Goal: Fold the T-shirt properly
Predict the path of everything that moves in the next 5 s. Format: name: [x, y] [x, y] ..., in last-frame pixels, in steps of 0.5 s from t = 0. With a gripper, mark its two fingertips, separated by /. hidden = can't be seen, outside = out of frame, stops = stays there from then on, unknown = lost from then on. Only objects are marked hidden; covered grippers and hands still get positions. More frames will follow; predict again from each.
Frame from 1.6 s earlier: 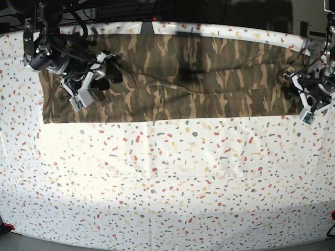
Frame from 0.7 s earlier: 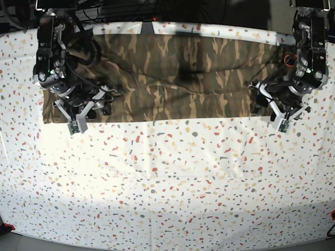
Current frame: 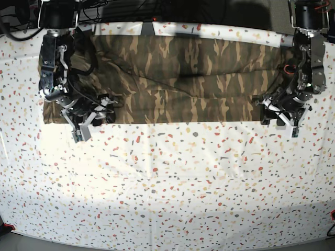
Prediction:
camouflage T-shirt: [171, 81] [171, 80] [171, 80] [171, 82] [173, 87] [175, 93] [176, 96] stops
robot's left gripper: [274, 114]/[260, 112] [275, 117]/[261, 113] [264, 90]/[249, 84] [250, 92]/[240, 90] [253, 114]/[244, 112] [286, 136]/[277, 132] [314, 114]/[305, 112] [317, 83]/[309, 84] [319, 83]/[306, 84] [312, 88]/[301, 88] [305, 86]/[298, 89]
robot's right gripper: [113, 121]/[102, 124] [120, 138]/[108, 142] [114, 102]/[103, 109] [119, 98]/[108, 102] [120, 122]/[109, 125] [118, 155]/[105, 160] [108, 159]/[94, 167] [96, 134]/[82, 141] stops

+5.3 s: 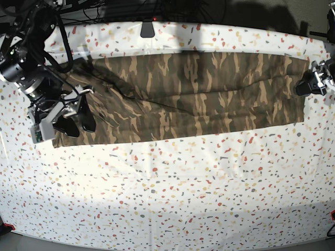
camouflage T-shirt: [176, 96] [176, 96] [170, 97] [163, 97] [157, 98] [146, 99] [138, 99] stops
robot's left gripper: [303, 83]/[296, 86] [293, 86]/[290, 88] [293, 91]/[292, 91] [276, 90]/[275, 90] [238, 108]/[237, 108] [182, 104]/[180, 103] [165, 100]/[163, 98] [163, 105]/[161, 104] [173, 120]/[153, 108] [217, 138]/[193, 132] [207, 117]/[185, 109]
robot's right gripper: [96, 133]/[82, 140] [97, 134]/[83, 141] [97, 134]/[83, 141] [97, 134]/[83, 142] [98, 135]/[83, 142] [98, 134]/[83, 142] [98, 135]/[83, 142] [100, 133]/[86, 141] [100, 133]/[86, 141] [106, 140]/[92, 148] [117, 162]/[102, 180]

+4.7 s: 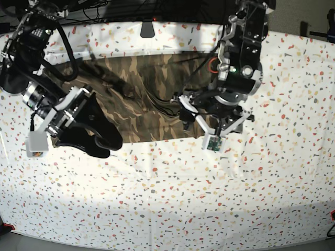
robot's left gripper: [209, 133]/[185, 127] [219, 119]/[197, 110] [219, 104]/[199, 96] [182, 119]/[162, 108] [181, 128]/[162, 117] [172, 140]/[153, 129] [197, 157]/[177, 145] [184, 136]/[164, 125] [158, 134]/[139, 123] [156, 171]/[136, 157] [257, 174]/[236, 169]
robot's right gripper: [116, 147]/[104, 159] [122, 158]/[106, 178] [125, 158]/[108, 179] [125, 159]/[109, 179] [125, 159]/[109, 178] [125, 159]/[109, 178] [124, 160]/[107, 178] [124, 160]/[107, 178] [124, 160]/[107, 178] [124, 160]/[107, 178] [118, 163]/[101, 180]

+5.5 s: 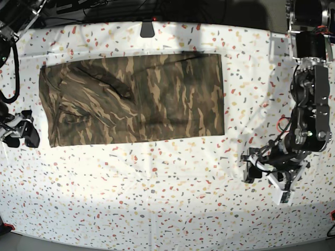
camouflage T-shirt: [136, 99] [136, 99] [136, 99] [138, 100] [145, 102] [154, 104] [164, 107] [176, 105] [186, 103] [189, 102] [191, 101]
robot's left gripper: [267, 179]/[246, 176] [240, 184]/[218, 181] [240, 184]/[219, 181] [237, 180]/[216, 175] [221, 104]/[204, 92] [220, 100]/[201, 89] [210, 104]/[193, 92] [211, 105]/[193, 93] [214, 113]/[197, 101] [256, 153]/[239, 141] [288, 164]/[270, 155]
robot's right gripper: [38, 150]/[21, 154] [36, 117]/[25, 114] [65, 123]/[56, 118] [69, 118]/[68, 118] [77, 132]/[76, 132] [95, 144]/[95, 143] [140, 150]/[139, 150] [185, 141]/[185, 141] [197, 131]/[196, 131] [208, 118]/[208, 118] [215, 111]/[209, 114]

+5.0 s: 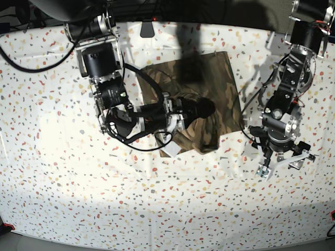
camouflage T-shirt: [191, 101] [199, 93] [206, 88] [209, 86] [213, 83] stops
robot's left gripper: [288, 164]/[270, 155] [288, 164]/[269, 154] [292, 179]/[274, 169] [294, 186]/[275, 177] [293, 185]/[274, 176] [293, 185]/[274, 176] [293, 185]/[274, 176] [288, 182]/[268, 173] [269, 150]/[249, 142] [248, 72]/[226, 61] [238, 45]/[217, 36]
robot's right gripper: [214, 113]/[208, 116] [241, 86]/[236, 91] [244, 86]/[239, 91] [266, 59]/[263, 71] [248, 66]/[244, 79] [247, 85]/[243, 101] [255, 52]/[252, 67] [243, 87]/[238, 103] [208, 157]/[197, 168] [226, 165]/[215, 175] [236, 144]/[226, 153]

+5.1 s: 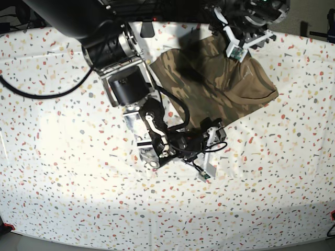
camouflage T-shirt: [213, 83] [209, 91] [201, 89] [199, 85] [199, 85] [200, 88] [202, 92] stops
robot's left gripper: [235, 40]/[215, 31] [241, 75]/[222, 65] [247, 108]/[228, 98] [254, 124]/[234, 113] [227, 84]/[206, 69] [234, 84]/[214, 70] [244, 105]/[224, 93] [260, 132]/[239, 125] [202, 142]/[181, 125] [191, 109]/[175, 95] [185, 114]/[169, 101]
robot's right gripper: [235, 141]/[225, 149] [207, 128]/[198, 135] [177, 96]/[169, 103] [161, 100]/[153, 107] [109, 148]/[100, 151] [109, 151]/[100, 153] [108, 156]/[99, 159] [108, 159]/[99, 161] stops

